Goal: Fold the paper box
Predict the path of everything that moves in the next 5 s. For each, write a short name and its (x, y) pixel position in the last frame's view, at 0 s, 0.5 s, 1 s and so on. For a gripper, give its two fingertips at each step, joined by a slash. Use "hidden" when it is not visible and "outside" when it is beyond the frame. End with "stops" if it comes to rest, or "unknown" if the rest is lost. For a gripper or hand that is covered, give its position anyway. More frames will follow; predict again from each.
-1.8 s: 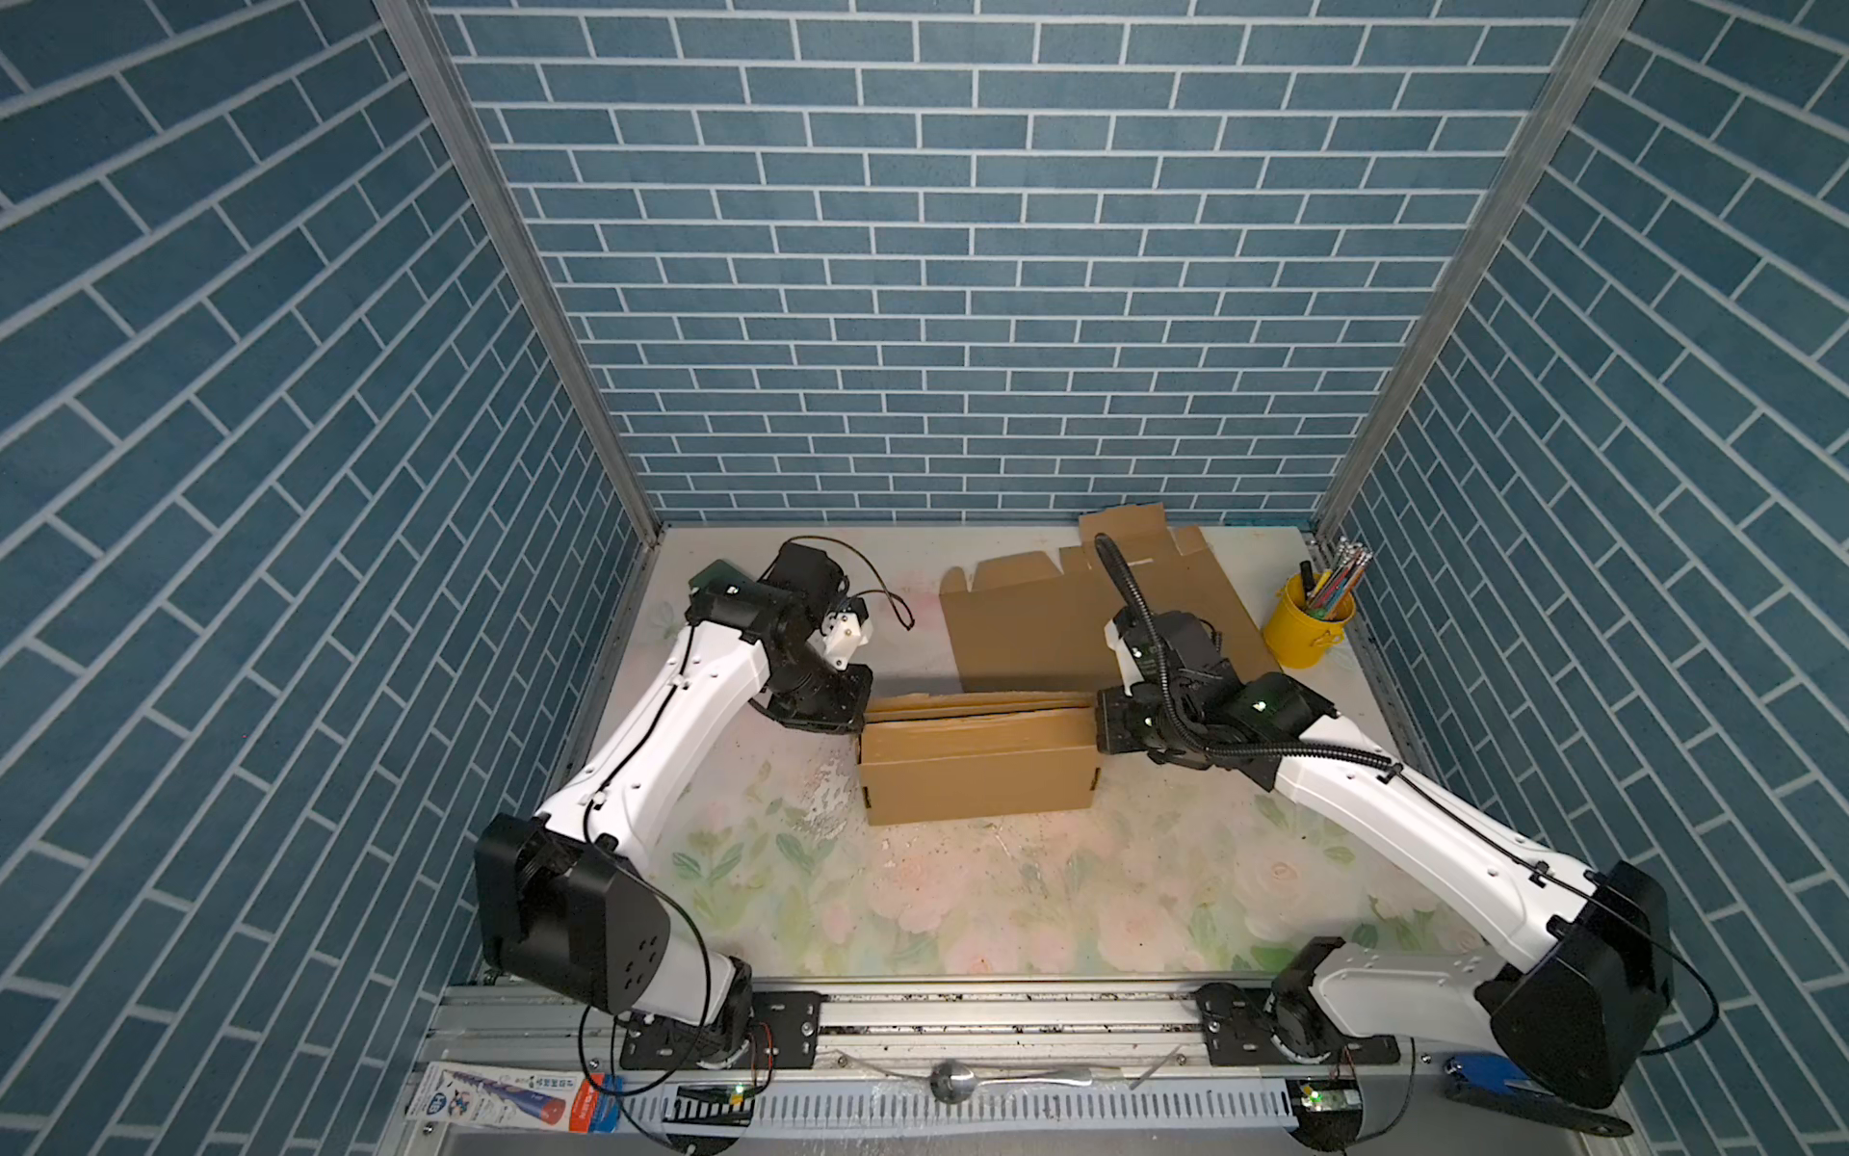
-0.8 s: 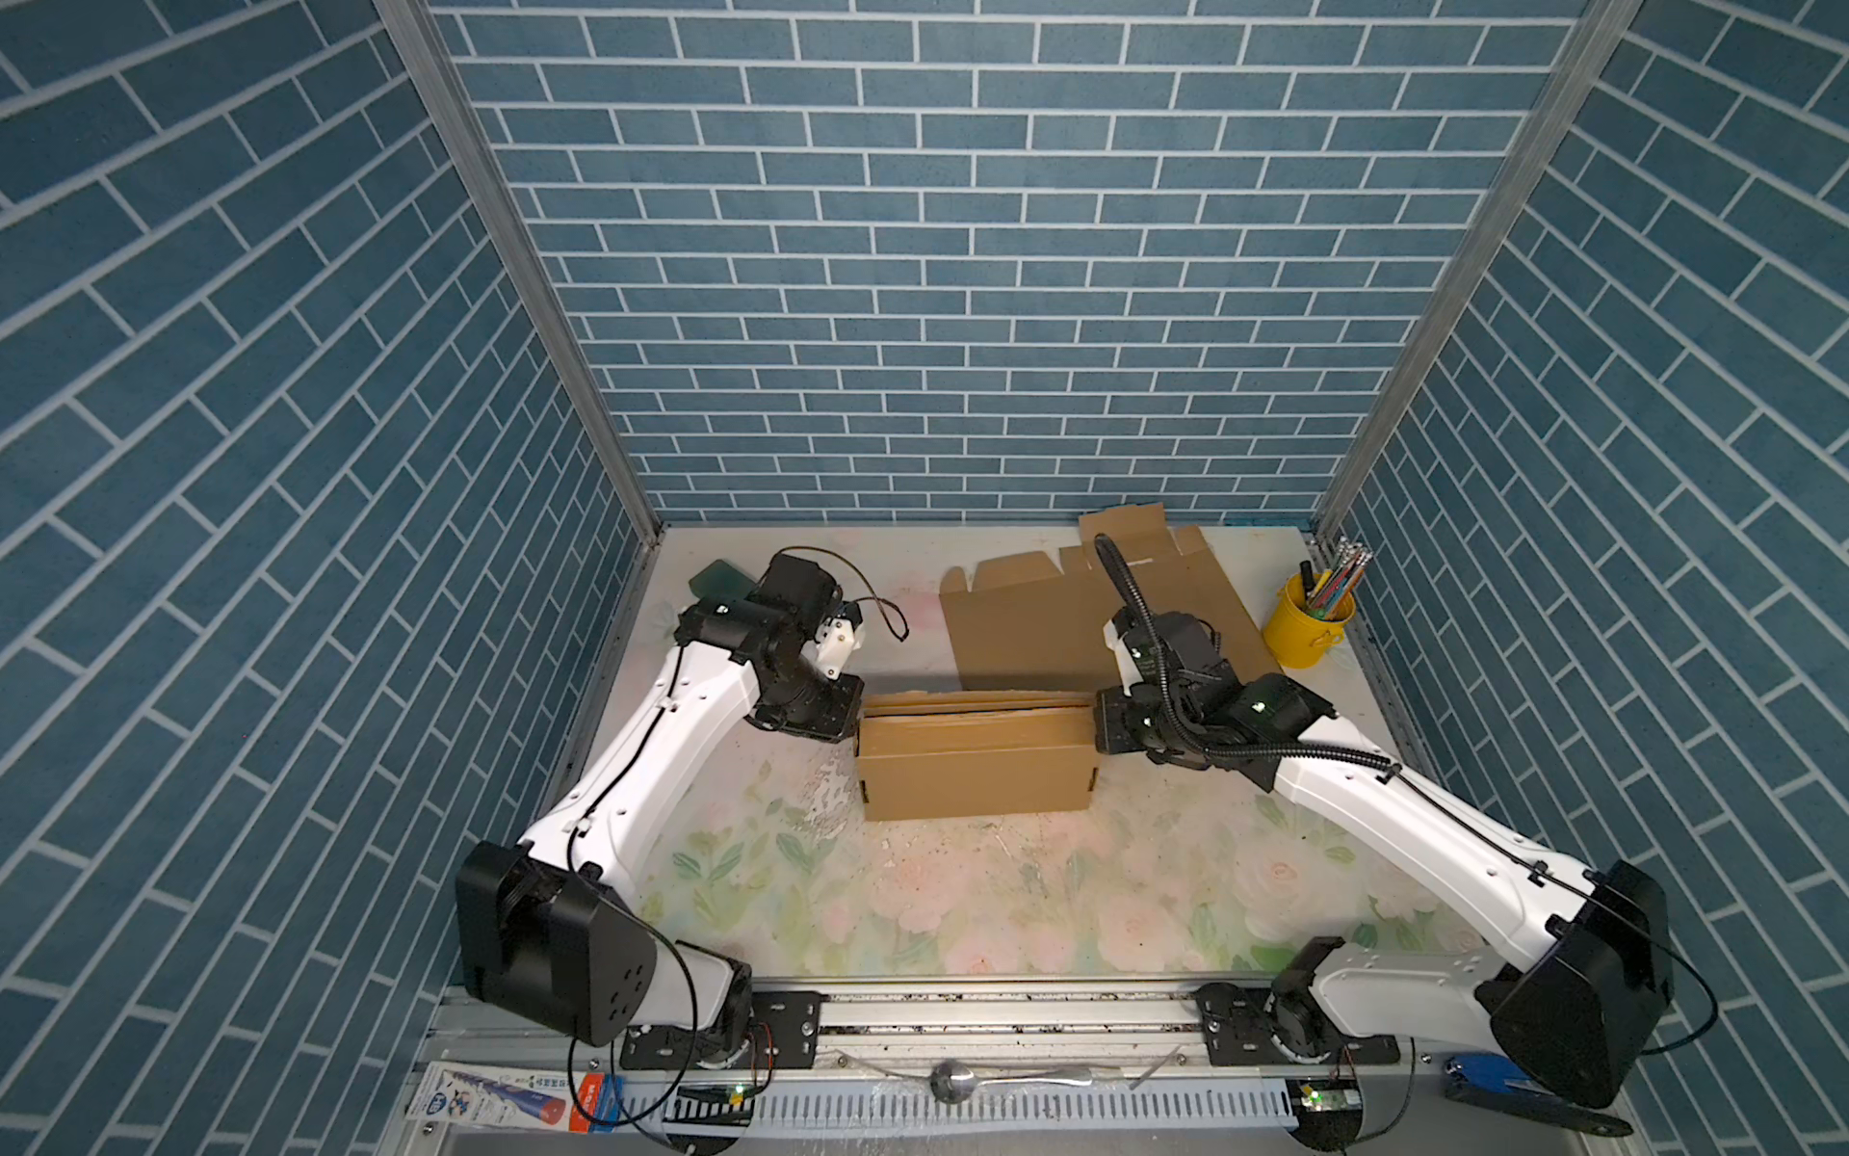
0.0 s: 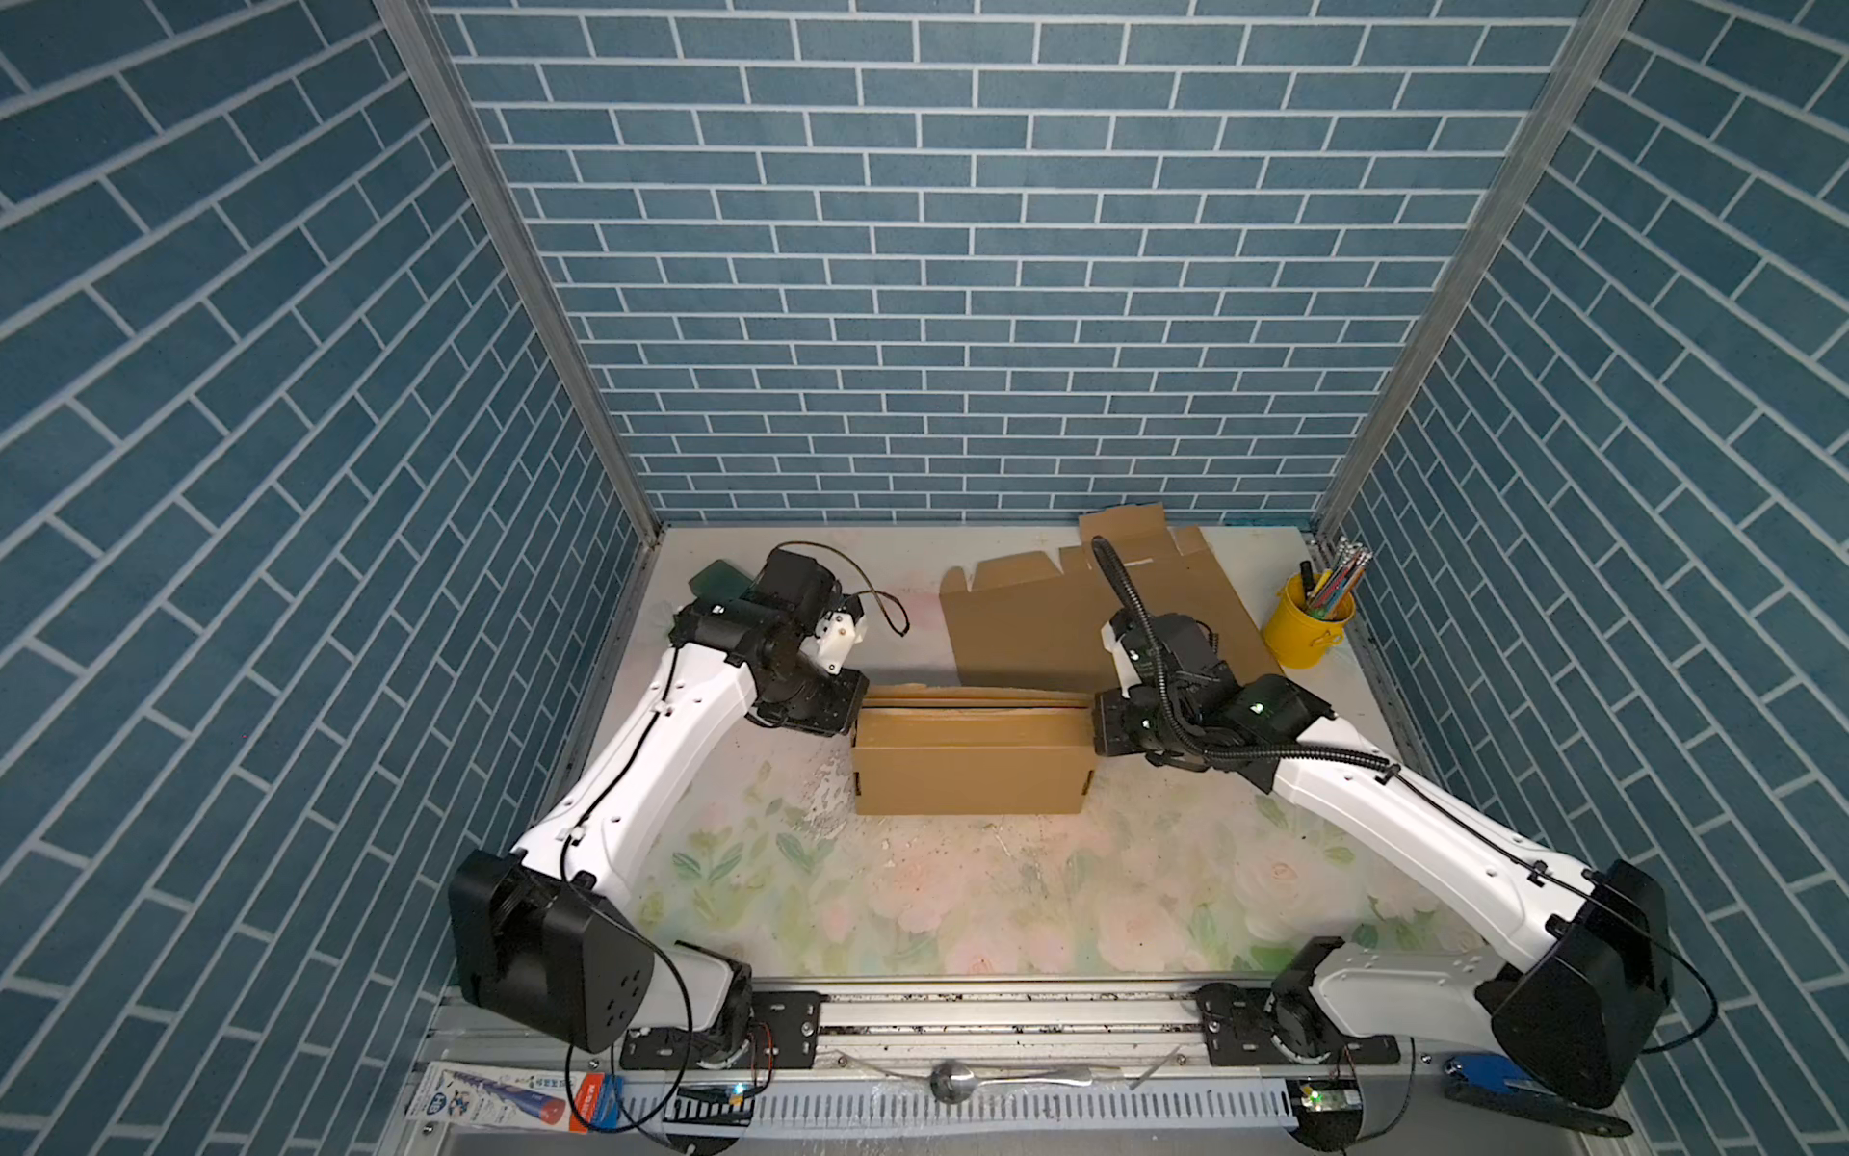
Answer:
robot's right gripper: (1096, 718)/(1097, 718) (1101, 721)/(1102, 721) (1090, 730)/(1100, 729) (1081, 742)/(1107, 739) (1071, 748)/(1103, 748) (1075, 742)/(1096, 743) (1074, 737)/(1093, 738) (1075, 735)/(1093, 736) (1087, 734)/(1125, 735) (1101, 725)/(1125, 719) (1108, 724)/(1109, 724)

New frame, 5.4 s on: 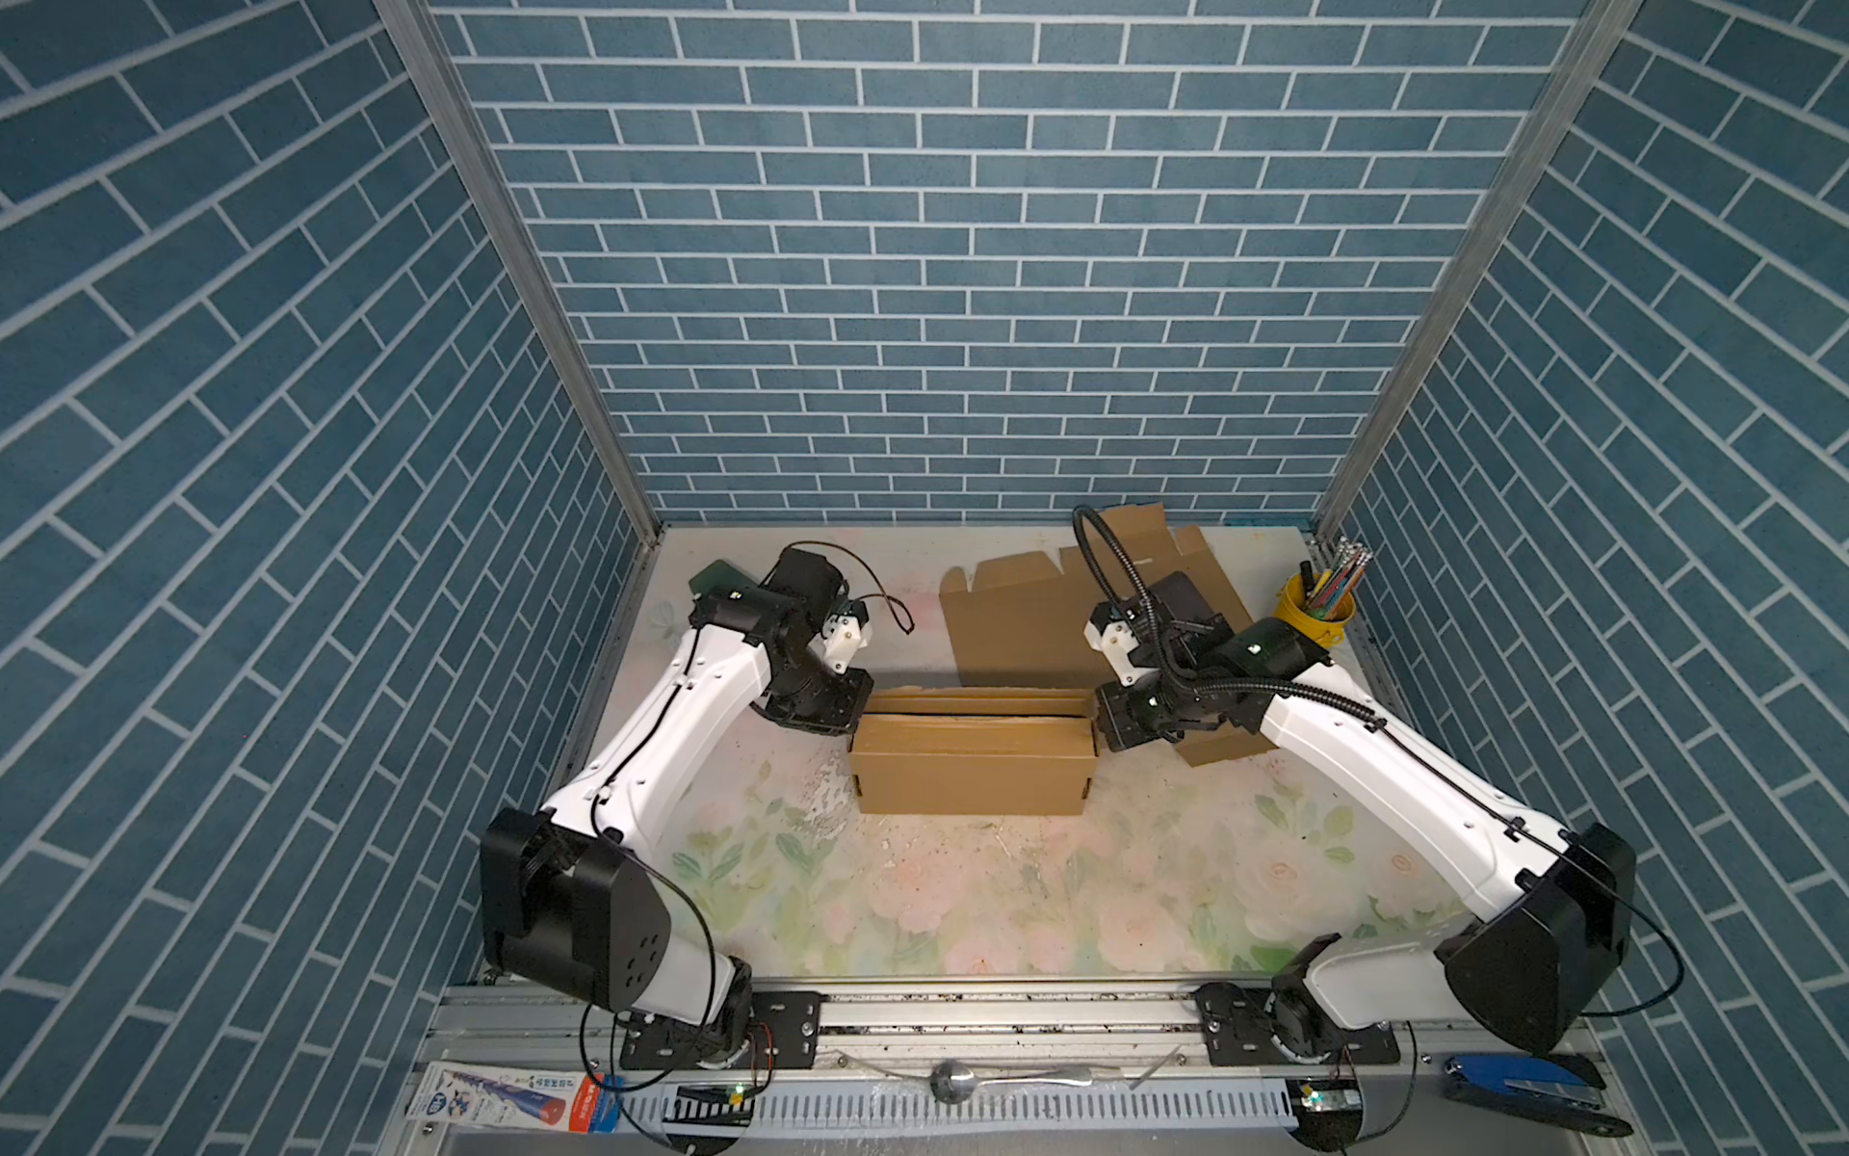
robot's right gripper: (1100, 724)/(1101, 724) (1107, 724)/(1129, 717) (1103, 709)/(1104, 708) (1097, 723)/(1099, 722) (1095, 724)/(1096, 724) (1096, 727)/(1097, 727) (1095, 727)/(1096, 727) (1089, 729)/(1102, 728) (1092, 674)/(1140, 661) (996, 741)/(1024, 672) (978, 760)/(996, 689)

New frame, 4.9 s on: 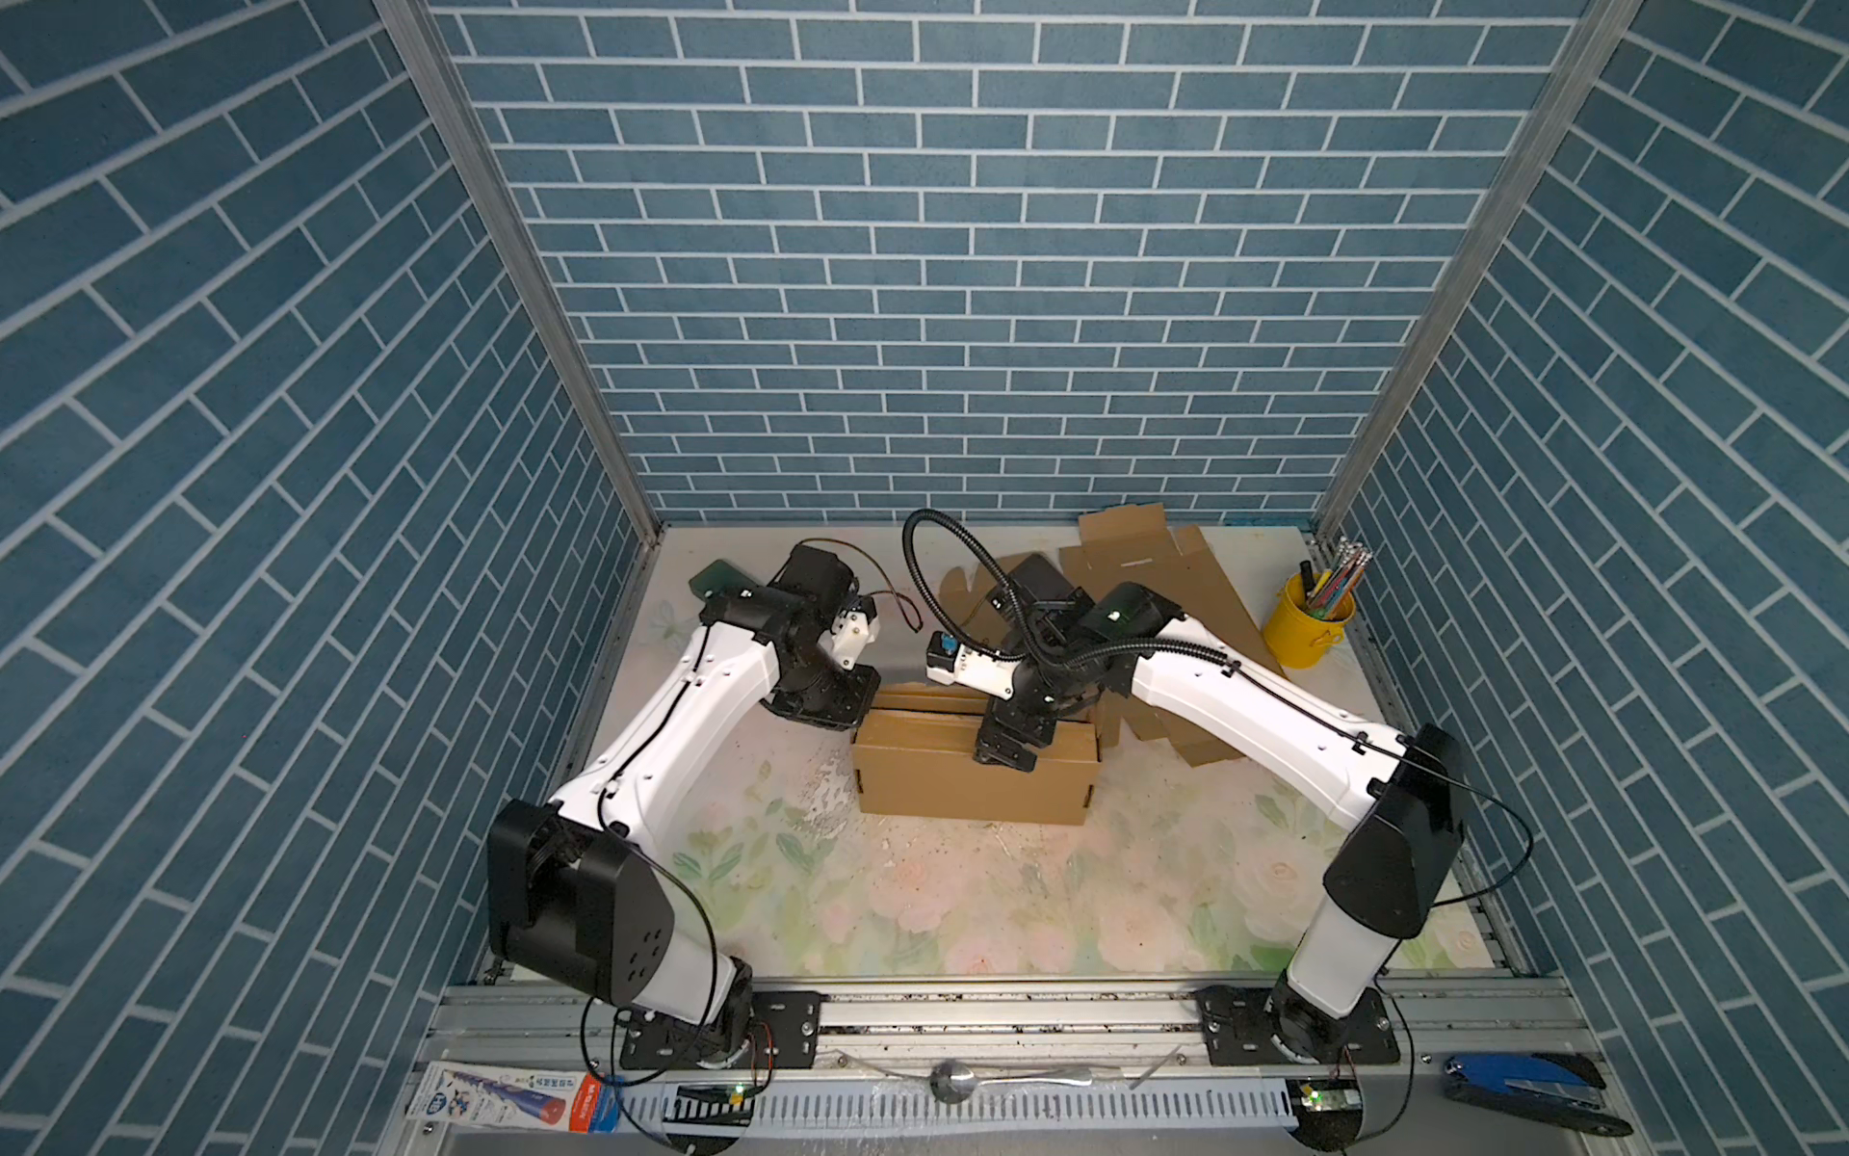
brown cardboard box: (976, 754) (976, 754) (976, 753) (975, 751) (974, 752) (974, 754) (972, 756) (971, 761) (970, 770) (967, 780) (965, 790)
robot's left gripper: (861, 723)/(861, 723) (861, 723)/(862, 723) (860, 721)/(862, 722) (850, 716)/(876, 719) (855, 672)/(880, 667) (859, 701)/(882, 696) (856, 707)/(880, 704) (855, 710)/(879, 707) stops
robot's right gripper: (979, 758)/(999, 686) (975, 766)/(990, 700) (975, 754)/(985, 706) (971, 746)/(981, 697) (969, 743)/(981, 695) (969, 747)/(982, 697) (968, 749)/(985, 696) (991, 669)/(1030, 625) (1092, 683)/(1132, 691) (1083, 731)/(1117, 747) (1072, 758)/(1097, 774)

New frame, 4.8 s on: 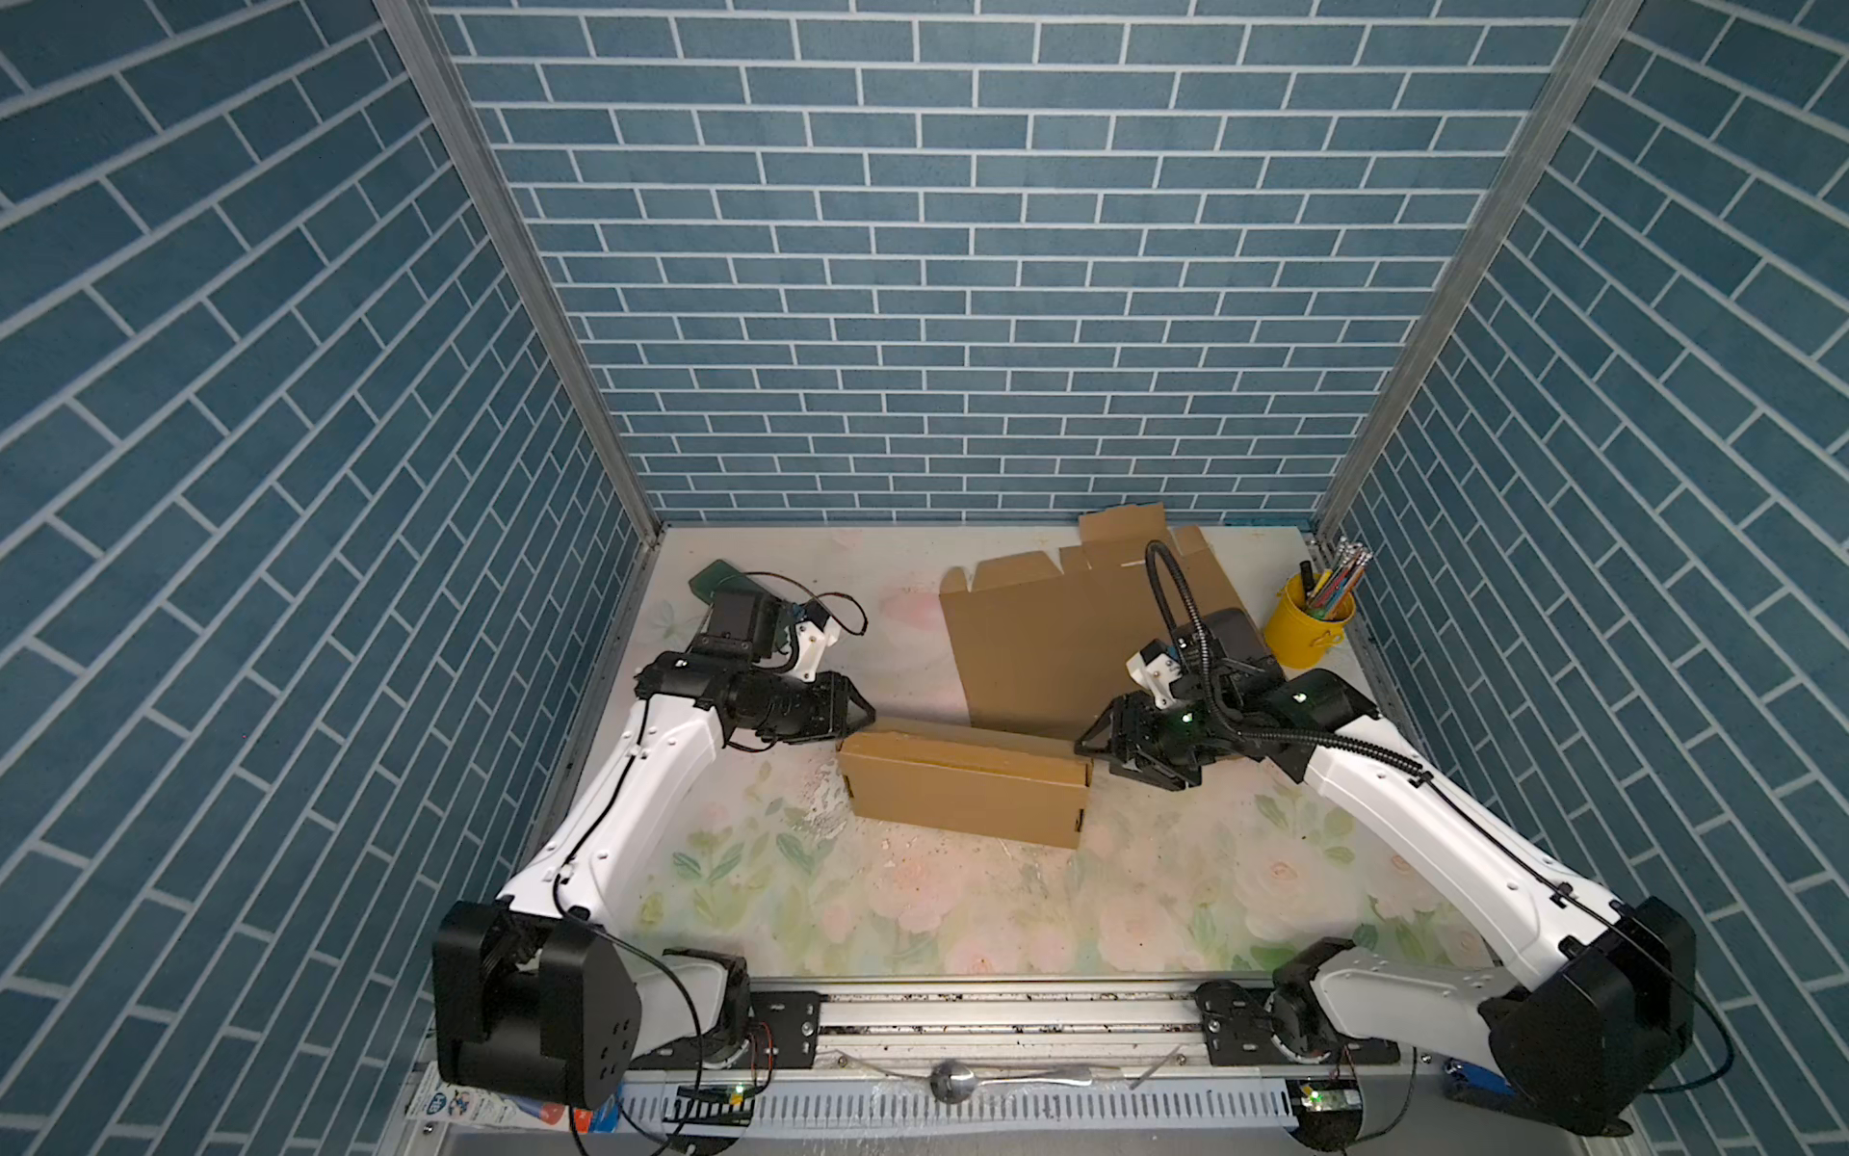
robot's right gripper: (1077, 747)/(1109, 766) (1078, 767)/(1110, 786) (1078, 752)/(1115, 785) (1068, 760)/(1092, 784) (1079, 753)/(1089, 763) (1068, 763)/(1090, 780) (1067, 777)/(1087, 791) (1056, 782)/(1090, 804) (1052, 800)/(1075, 814) (1039, 770)/(1089, 775) (965, 789)/(1013, 751)

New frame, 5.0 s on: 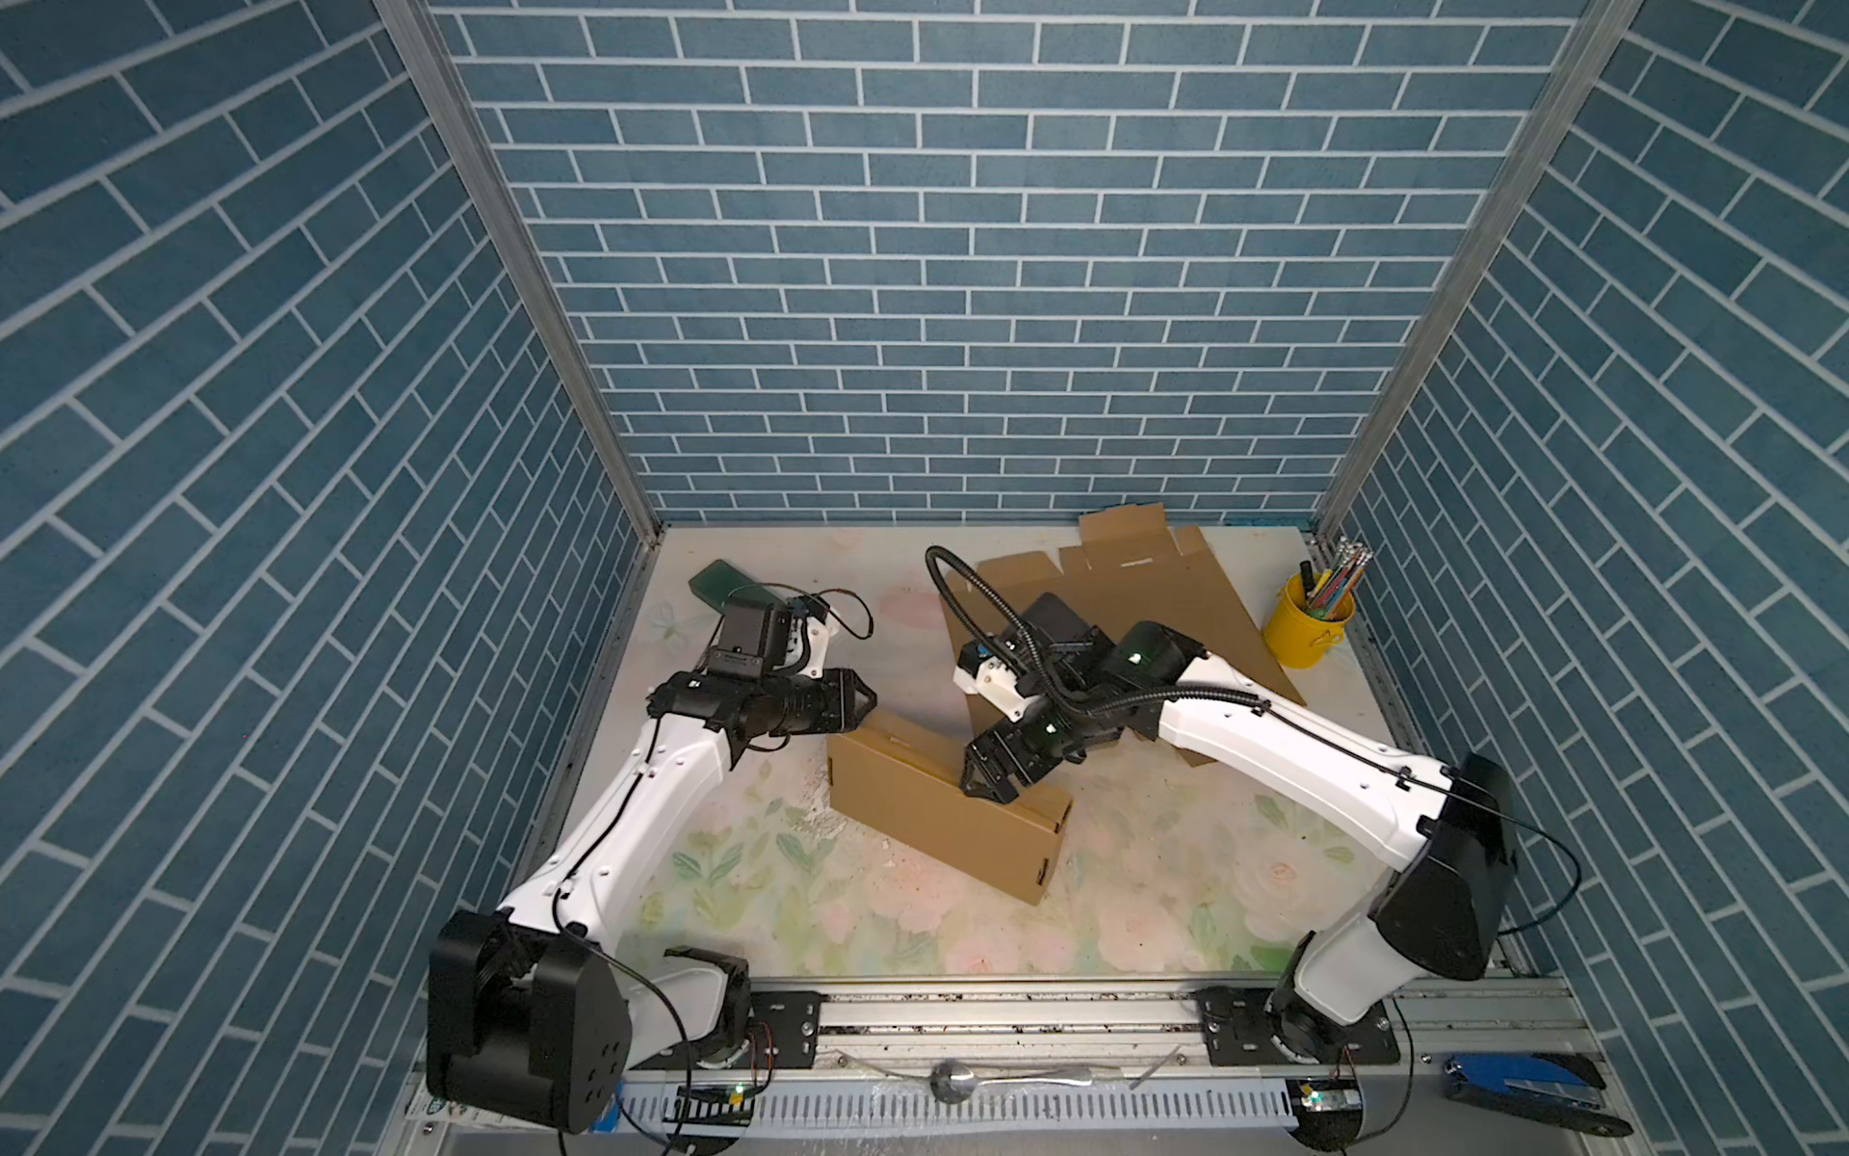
brown cardboard box: (948, 806) (948, 803) (951, 775) (957, 772) (959, 774) (959, 774) (959, 772) (956, 770) (898, 714) (821, 669) (807, 702)
robot's left gripper: (850, 706)/(875, 704) (845, 709)/(873, 706) (806, 700)/(841, 689) (826, 723)/(859, 709) (839, 734)/(861, 723) (831, 733)/(860, 718) (842, 739)/(856, 731) (840, 736)/(855, 727) (745, 654)/(775, 638) (656, 645)/(711, 619) (661, 632)/(721, 606)
robot's right gripper: (965, 789)/(1013, 751) (971, 809)/(991, 774) (981, 789)/(991, 755) (993, 779)/(996, 745) (989, 775)/(991, 738) (989, 775)/(990, 741) (989, 771)/(991, 736) (986, 772)/(988, 740) (945, 718)/(951, 685) (860, 679)/(866, 648) (820, 761)/(837, 708)

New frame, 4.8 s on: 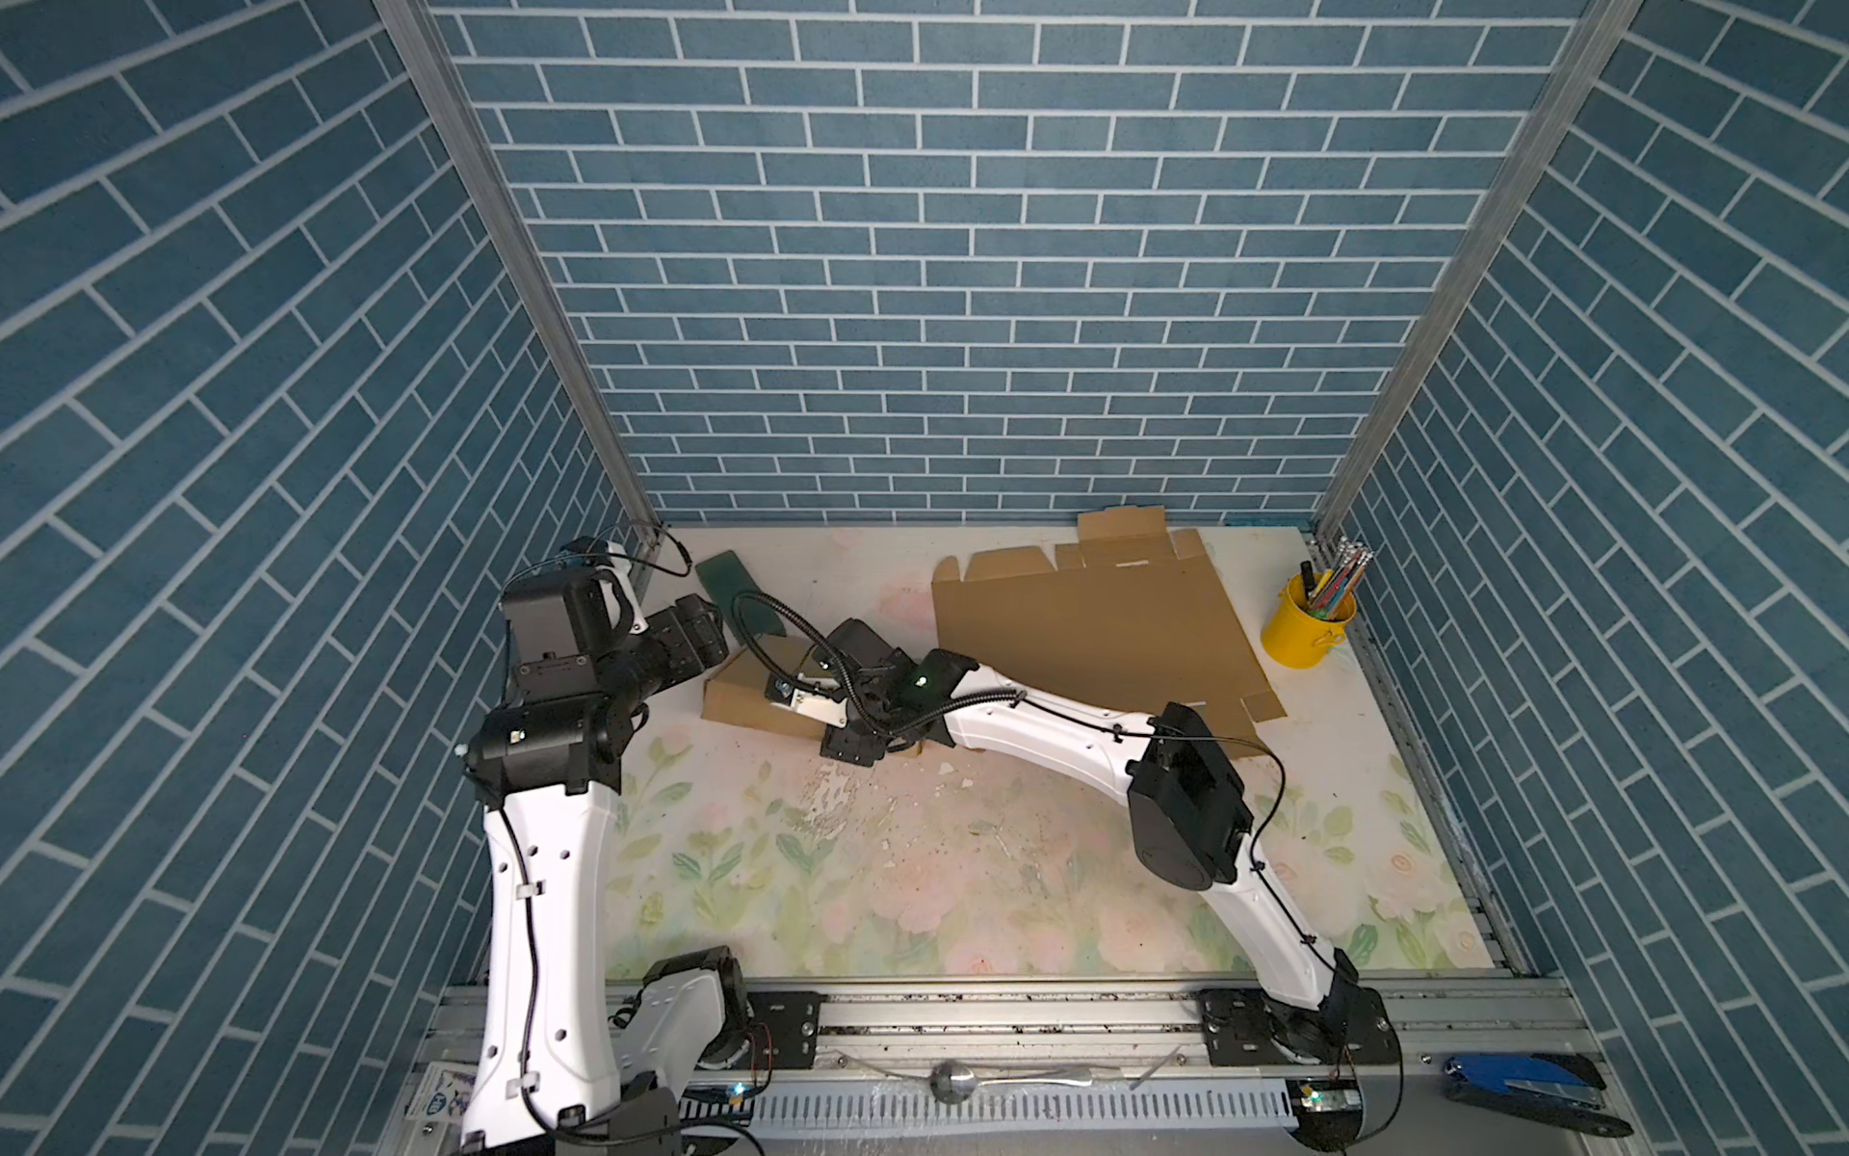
robot's left gripper: (652, 639)/(717, 611) (697, 639)/(756, 618) (741, 629)/(817, 621) (705, 665)/(764, 644) (702, 695)/(759, 669) (713, 700)/(767, 678) (727, 711)/(771, 694) (728, 705)/(766, 691) (709, 714)/(761, 696) (651, 698)/(714, 672) (661, 650)/(730, 629)
robot's right gripper: (828, 742)/(840, 688) (867, 715)/(901, 682) (916, 719)/(954, 724) (907, 726)/(954, 726) (907, 770)/(956, 731) (905, 793)/(951, 746) (904, 785)/(936, 744) (914, 769)/(931, 747) (902, 773)/(920, 749) (852, 784)/(874, 754) (842, 793)/(876, 750)

